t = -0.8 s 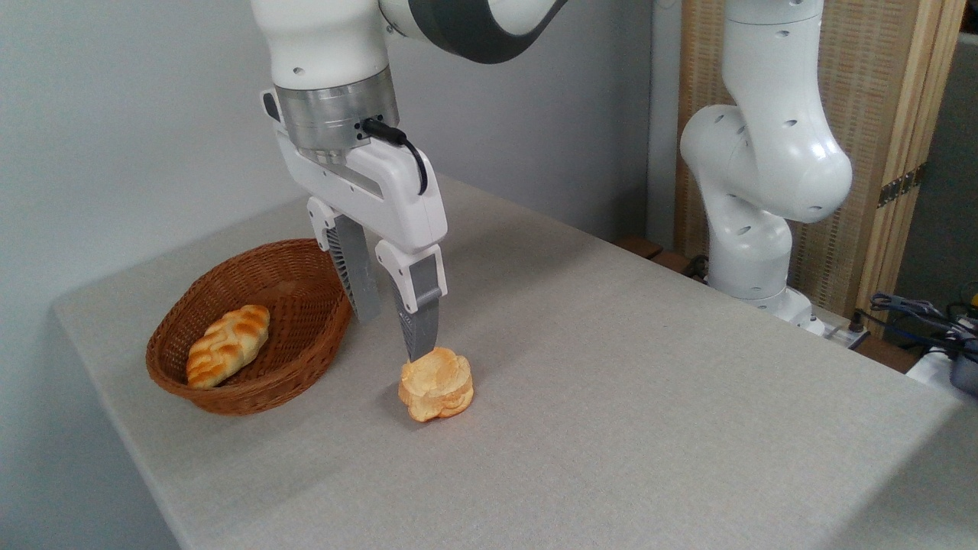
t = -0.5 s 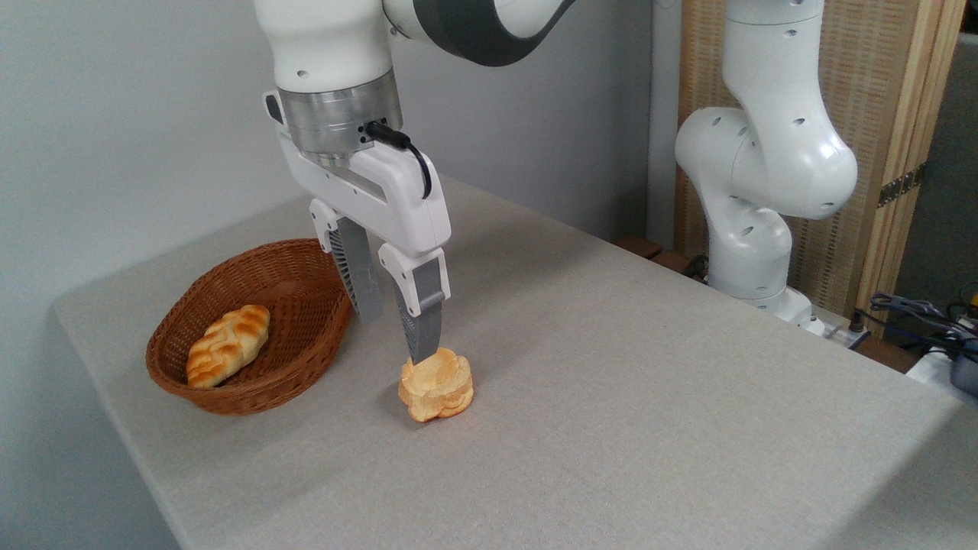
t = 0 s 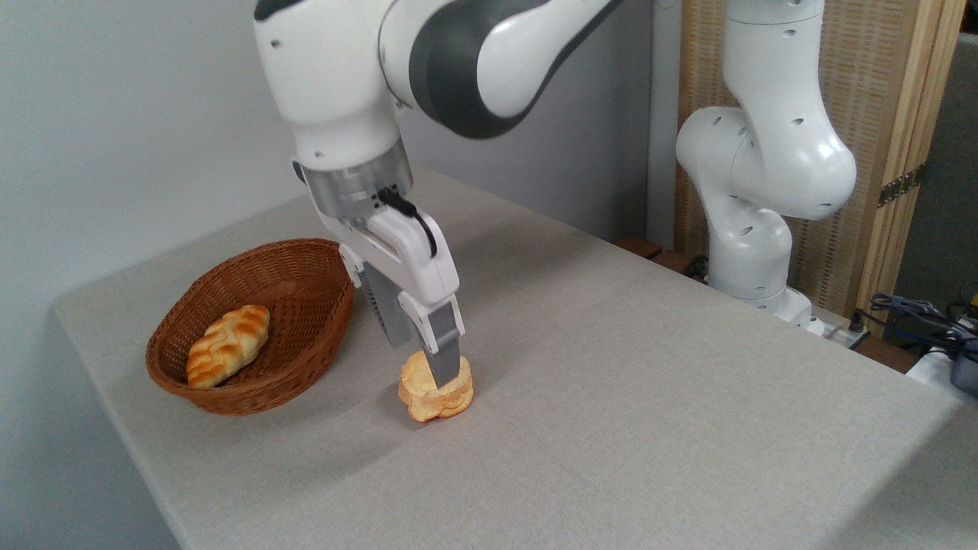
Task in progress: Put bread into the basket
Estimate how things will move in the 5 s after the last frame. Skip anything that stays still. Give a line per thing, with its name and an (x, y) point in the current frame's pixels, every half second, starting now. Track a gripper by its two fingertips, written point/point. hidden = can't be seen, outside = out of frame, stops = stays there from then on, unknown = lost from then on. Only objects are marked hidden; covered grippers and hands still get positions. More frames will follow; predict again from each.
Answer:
round golden bread roll: (436, 383) (436, 387) (432, 393) (432, 392) (431, 390) (415, 379) (362, 331) (293, 271) (277, 273) (262, 275) (252, 277)
robot gripper: (446, 383)/(399, 345) (431, 394)/(387, 351) (440, 407)/(404, 367) (443, 409)/(409, 371) (442, 408)/(410, 370) (422, 391)/(397, 363) (367, 339)/(348, 318) (314, 283)/(290, 262) (331, 296)/(297, 272) (349, 309)/(304, 281) (359, 316)/(309, 287)

